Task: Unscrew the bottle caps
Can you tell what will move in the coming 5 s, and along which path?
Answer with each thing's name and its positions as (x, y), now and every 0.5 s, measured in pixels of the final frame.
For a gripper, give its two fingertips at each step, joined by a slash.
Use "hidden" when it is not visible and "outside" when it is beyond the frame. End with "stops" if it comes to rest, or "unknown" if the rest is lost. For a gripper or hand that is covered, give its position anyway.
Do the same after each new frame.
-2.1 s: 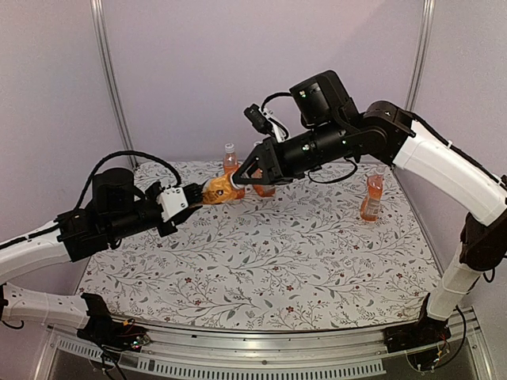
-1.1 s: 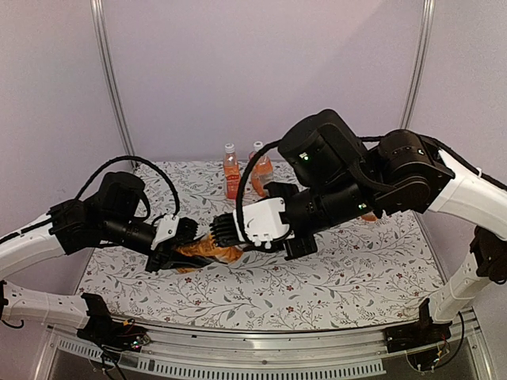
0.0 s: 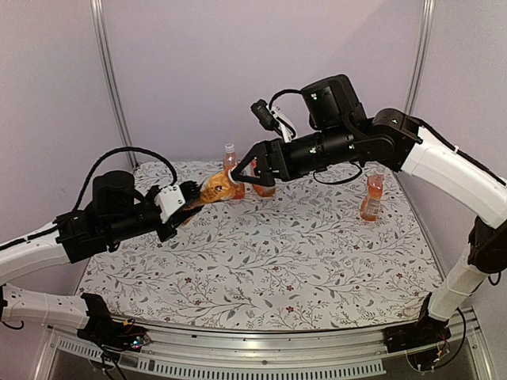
orange bottle with black label: (206, 195) (206, 194) (206, 208) (206, 233) (205, 250) (206, 233) (204, 201) (204, 201) (205, 209) (206, 248) (206, 250)
white bottle cap: (235, 174) (235, 173) (236, 190) (238, 209) hidden (240, 218) (235, 181) (233, 182) (234, 191) (245, 235) hidden
robot's left gripper: (195, 199)/(199, 209) (194, 197)/(199, 207) (195, 202)/(200, 213) (202, 255)/(200, 266) (201, 259)/(199, 270) (200, 240)/(201, 251) (194, 206)/(198, 216) (194, 207)/(198, 217) (195, 210)/(198, 220) (202, 250)/(201, 261) (203, 254)/(201, 265)
robot's right gripper: (234, 175)/(255, 172) (231, 177)/(242, 177) (232, 179)/(239, 179) (246, 243)/(244, 228) (249, 249)/(244, 234) (260, 241)/(260, 185) (228, 181)/(247, 176) (231, 184)/(243, 182) (233, 188)/(239, 186) (251, 238)/(250, 225) (252, 244)/(248, 231)

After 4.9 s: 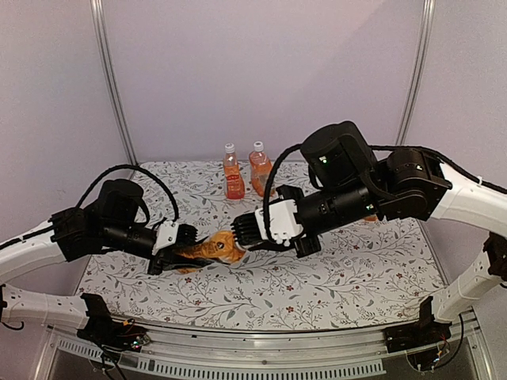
orange bottle with black label: (206, 250) (206, 252) (204, 252) (204, 251) (204, 242) (205, 232) (205, 225) (206, 226) (205, 243) (198, 251) (187, 205)
robot's left gripper: (203, 253)/(202, 265) (201, 256)/(200, 267) (201, 256)/(199, 267) (200, 255)/(199, 266) (200, 248)/(200, 259) (200, 231)/(201, 241) (200, 229)/(202, 240) (200, 229)/(202, 240) (201, 247)/(201, 258) (194, 269)/(192, 280) (180, 212)/(184, 220)
robot's right gripper: (252, 243)/(249, 230) (249, 247)/(245, 233) (248, 248)/(243, 232) (250, 258)/(240, 227) (238, 235)/(244, 187) (230, 215)/(253, 202) (237, 211)/(254, 202) (235, 210)/(244, 205) (241, 239)/(244, 229) (272, 229)/(269, 215) (308, 228)/(314, 223)

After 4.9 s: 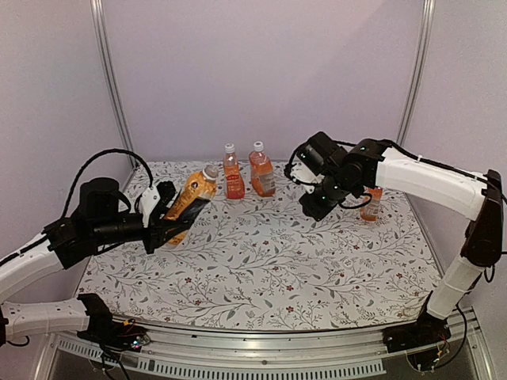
orange bottle with black label: (189, 206) (181, 200) (183, 203) (188, 207) (189, 208) (189, 208) (213, 207) (303, 193) (334, 188) stops
robot's left gripper: (184, 218)/(188, 225) (177, 212)/(182, 218) (180, 215)/(184, 222) (187, 220)/(189, 228) (188, 220)/(190, 228) (188, 220)/(190, 229) (184, 206)/(192, 240) (170, 214)/(184, 239) (157, 216)/(175, 233) stops
robot's right gripper: (306, 212)/(312, 207) (316, 265)/(323, 260) (299, 256)/(326, 239) (222, 152)/(237, 134) (192, 169)/(205, 159) (198, 170)/(204, 165) (204, 174)/(212, 169) (314, 161)/(323, 158) (335, 163)/(343, 162) (328, 167)/(349, 164) (313, 137)/(339, 134)

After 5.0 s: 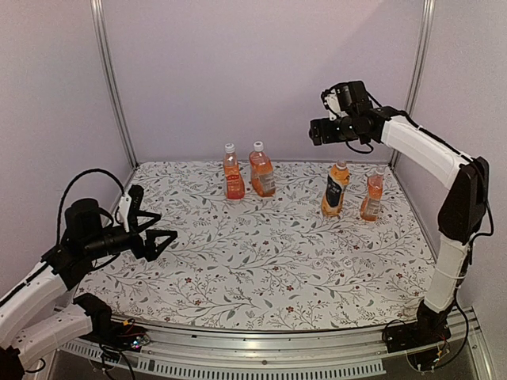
wide clear bottle with orange label: (262, 172) (262, 172) (262, 172) (265, 170) (269, 167) (253, 140) (223, 182) (208, 208) (201, 204) (194, 196) (195, 196)
white bottle cap with printed top: (258, 146) (258, 146) (258, 146) hidden hidden (265, 89) (233, 135) (212, 160) (211, 164) (215, 170) (216, 172)
robot's left gripper: (160, 217)/(177, 234) (158, 215)/(176, 229) (159, 215)/(177, 229) (158, 214)/(177, 228) (157, 213)/(175, 226) (163, 195)/(177, 219) (184, 182)/(185, 217) (197, 199)/(196, 215) (193, 198)/(195, 211) (179, 187)/(186, 200) (179, 185)/(186, 199)
robot's right gripper: (311, 135)/(337, 131) (264, 147)/(287, 140) (256, 172)/(279, 162) (258, 173)/(271, 167) (262, 172)/(272, 167) (269, 131)/(277, 124) (234, 201)/(235, 187) (221, 220)/(221, 206) (219, 216)/(227, 186) (225, 156)/(247, 149) (216, 168)/(235, 165)

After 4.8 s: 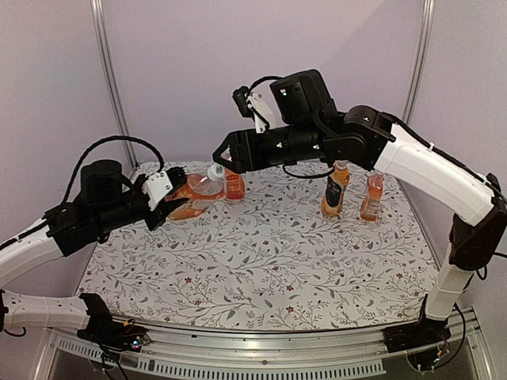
wide clear bottle with orange label: (195, 196) (196, 197) (196, 198) (200, 218) (204, 250) (204, 256) (202, 235) (199, 213) (199, 208) (200, 216) (204, 264)
white bottle cap with printed top: (216, 171) (216, 175) (216, 176) (221, 195) (227, 225) (228, 230) (226, 209) (225, 189) (224, 184) (224, 185) hidden
robot's left gripper: (179, 185)/(186, 198) (181, 187)/(187, 201) (181, 187)/(188, 201) (185, 194)/(191, 208) (195, 243)/(194, 256) (197, 245)/(194, 259) (191, 208)/(195, 220) (186, 198)/(192, 211) (187, 198)/(193, 210) (188, 200)/(194, 212) (196, 253)/(193, 266)
robot's right gripper: (216, 157)/(237, 153) (212, 171)/(228, 169) (215, 175)/(226, 173) (217, 183)/(225, 180) (228, 235)/(227, 223) (236, 242)/(226, 225) (230, 228)/(233, 182) (218, 175)/(243, 162) (222, 182)/(239, 178) (223, 186)/(231, 184) (232, 257)/(228, 244)

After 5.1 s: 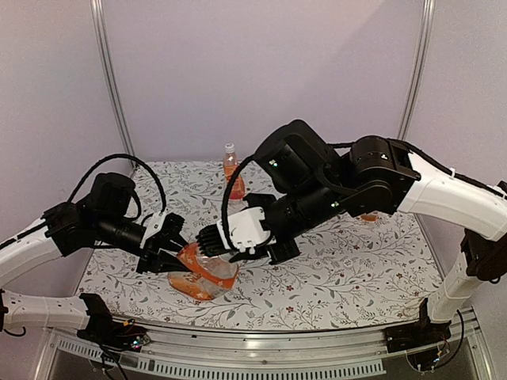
wide clear bottle with orange label: (204, 271) (203, 260) (202, 238) (202, 227) (203, 231) (203, 274) (198, 276) (194, 230) (192, 219) (192, 218) (198, 224)
white bottle cap with printed top: hidden hidden hidden (227, 205) (226, 209) hidden hidden hidden hidden hidden (289, 268)
robot's left gripper: (196, 254)/(192, 268) (195, 244)/(193, 258) (192, 220)/(195, 233) (191, 215)/(195, 228) (191, 217)/(195, 230) (195, 257)/(192, 271) (191, 262)/(188, 276) (181, 222)/(186, 233) (175, 208)/(181, 217) (177, 210)/(183, 219) (185, 216)/(188, 227)
robot's right gripper: (232, 258)/(227, 246) (241, 274)/(219, 224) (215, 206)/(235, 167) (218, 208)/(239, 200) (225, 208)/(233, 205) (233, 266)/(230, 254) (246, 261)/(238, 251) (275, 222)/(277, 213) (288, 264)/(292, 258) (286, 275)/(297, 260) (251, 229)/(265, 201)

